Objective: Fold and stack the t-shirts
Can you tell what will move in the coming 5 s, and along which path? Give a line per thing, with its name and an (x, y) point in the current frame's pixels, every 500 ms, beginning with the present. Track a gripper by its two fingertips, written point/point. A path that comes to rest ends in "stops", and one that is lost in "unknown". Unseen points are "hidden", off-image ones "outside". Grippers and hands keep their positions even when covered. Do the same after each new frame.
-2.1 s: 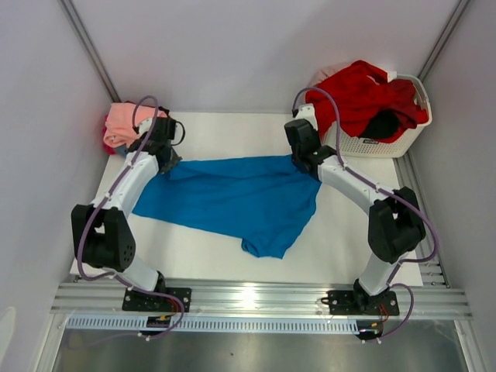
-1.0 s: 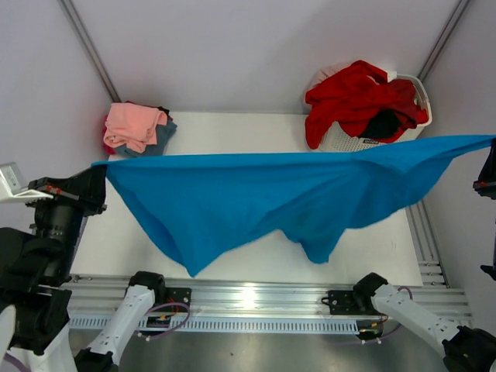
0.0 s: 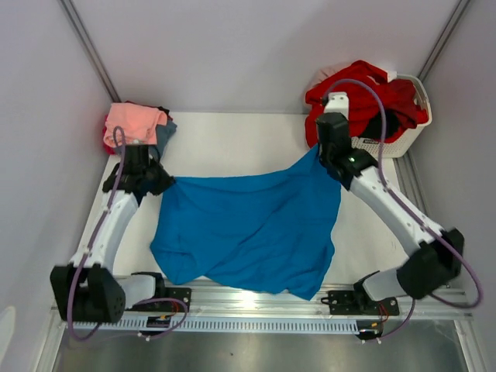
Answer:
blue t-shirt: (252, 229) (250, 229) (248, 229) (246, 229) (246, 229) (246, 229) (246, 229) (246, 228) (240, 223) (232, 220) (241, 221)
robot's left gripper: (174, 181)/(174, 181) (175, 159)/(175, 159) (174, 168)/(186, 154) (179, 178)/(187, 168) (173, 188)/(180, 181) (172, 193)/(176, 190) (175, 186)/(175, 186) (173, 186)/(173, 186) (158, 157)/(158, 157) (148, 166)/(148, 166) (132, 176)/(132, 176)
robot's right gripper: (333, 134)/(333, 134) (304, 139)/(304, 139) (300, 149)/(300, 149) (302, 149)/(302, 149) (308, 147)/(308, 147) (310, 147)/(310, 147) (310, 147)/(310, 147) (310, 147)/(310, 147) (308, 150)/(308, 150) (312, 154)/(312, 154) (342, 147)/(342, 147)

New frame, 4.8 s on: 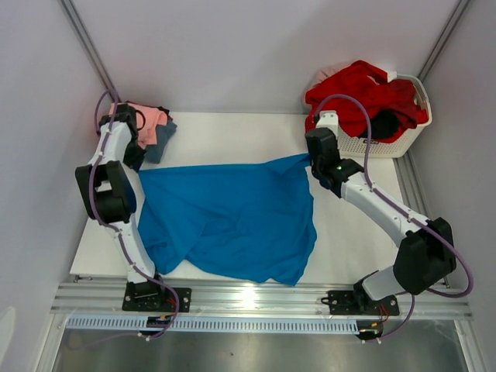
blue t-shirt: (229, 219) (253, 223) (260, 221) (258, 222) (259, 220) (260, 219) (260, 219) (267, 222) (277, 221) (284, 220) (284, 220)
robot's left gripper: (136, 172)/(136, 172) (131, 176)/(131, 176) (179, 167)/(179, 167) (197, 199)/(198, 198) (204, 225)/(213, 222) (208, 228)/(216, 225) (206, 228)/(214, 225) (204, 229)/(211, 227) (199, 230)/(206, 227) (181, 225)/(187, 222) (223, 240)/(232, 239)
robot's right gripper: (325, 152)/(325, 152) (361, 141)/(361, 141) (346, 140)/(346, 140) (307, 154)/(336, 155) (280, 206)/(307, 202) (269, 245)/(293, 238) (274, 254)/(274, 254) (301, 262)/(301, 262) (333, 244)/(333, 244) (344, 234)/(344, 234) (340, 233)/(340, 233)

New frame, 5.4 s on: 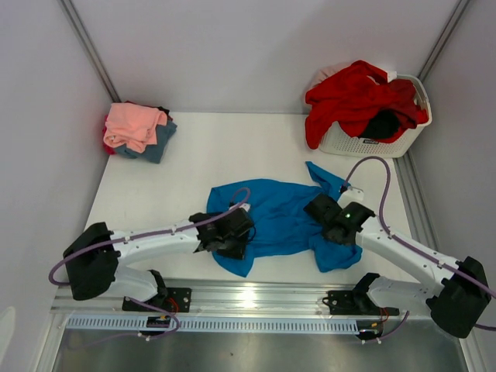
blue t-shirt: (284, 220) (283, 220) (282, 220) (282, 221) (280, 223) (277, 227) stops
robot's left gripper: (235, 254)/(244, 256) (241, 262)/(250, 265) (245, 265)/(245, 265) (210, 260)/(210, 260) (194, 262)/(194, 262) (185, 264)/(195, 261) (190, 229)/(205, 224) (215, 182)/(226, 179) (218, 188)/(223, 186) (222, 191)/(222, 191) (213, 186)/(213, 186)
robot's right gripper: (334, 234)/(334, 234) (327, 239)/(327, 239) (327, 238)/(327, 238) (334, 237)/(334, 237) (337, 239)/(337, 239) (328, 237)/(342, 241) (319, 211)/(338, 218) (313, 191)/(330, 198) (318, 189)/(335, 198) (320, 191)/(338, 200) (323, 194)/(341, 203)

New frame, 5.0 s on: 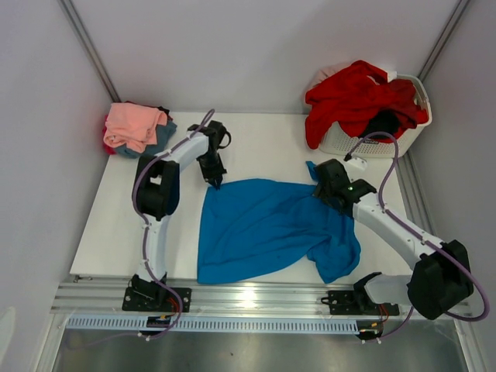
blue t-shirt: (277, 226) (267, 221) (267, 221) (267, 222) (267, 225) (268, 230) stops
robot's left gripper: (217, 188)/(217, 188) (178, 182)/(178, 182) (177, 183)/(177, 183) (177, 183)/(177, 183) (175, 190)/(175, 190) (175, 206)/(175, 206) (178, 212)/(178, 212) (176, 208)/(176, 208) stops
robot's right gripper: (323, 193)/(340, 202) (326, 193)/(342, 201) (324, 171)/(339, 178) (327, 178)/(338, 183) (337, 183)/(338, 183) (344, 208)/(345, 209) (338, 189)/(354, 196) (332, 182)/(345, 187) (327, 174)/(339, 179) (328, 162)/(341, 168) (325, 168)/(333, 171)

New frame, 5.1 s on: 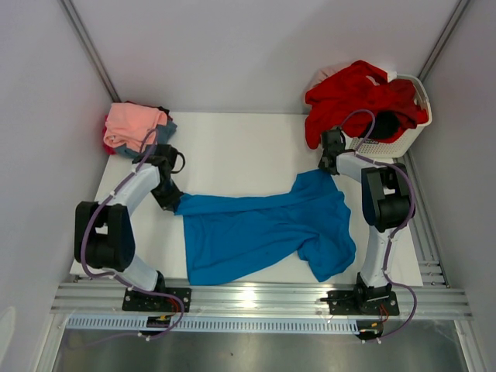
blue t-shirt: (269, 229) (270, 226) (247, 178) (259, 177) (254, 181) (261, 185) (274, 177) (280, 185) (261, 217) (255, 216) (254, 206)
robot's left gripper: (174, 211)/(174, 211) (174, 202)/(174, 202) (131, 141)/(131, 141) (97, 153)/(97, 153) (128, 137)/(128, 137) (148, 137)/(148, 137) (153, 172)/(153, 172) (80, 174)/(80, 174) (118, 166)/(118, 166) (159, 159)/(159, 159) (162, 162)/(162, 162)
robot's right gripper: (327, 169)/(329, 170) (335, 151)/(335, 151) (384, 99)/(384, 99) (435, 100)/(435, 100) (371, 67)/(371, 67) (350, 50)/(350, 50) (394, 44)/(394, 44) (492, 100)/(492, 100) (388, 103)/(388, 103) (339, 119)/(339, 119) (331, 131)/(331, 131)

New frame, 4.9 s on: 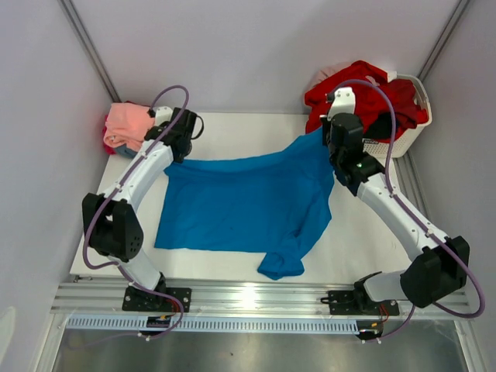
blue t-shirt: (254, 205) (253, 213) (252, 216) (252, 217) (252, 218) (251, 221) (244, 222) (241, 225) stops
robot's left gripper: (160, 158)/(160, 158) (164, 169)/(164, 169) (165, 186)/(165, 186) (171, 211)/(171, 211) (171, 222)/(171, 222) (166, 223)/(166, 223) (149, 176)/(149, 176) (141, 180)/(141, 180) (156, 202)/(156, 202) (158, 216)/(158, 216) (148, 217)/(164, 202)
robot's right gripper: (333, 124)/(333, 124) (331, 151)/(331, 151) (327, 169)/(327, 169) (324, 207)/(324, 207) (321, 222)/(321, 222) (327, 223)/(327, 223) (330, 192)/(330, 192) (333, 202)/(333, 202) (331, 210)/(331, 210) (324, 225)/(324, 225) (320, 210)/(337, 216)

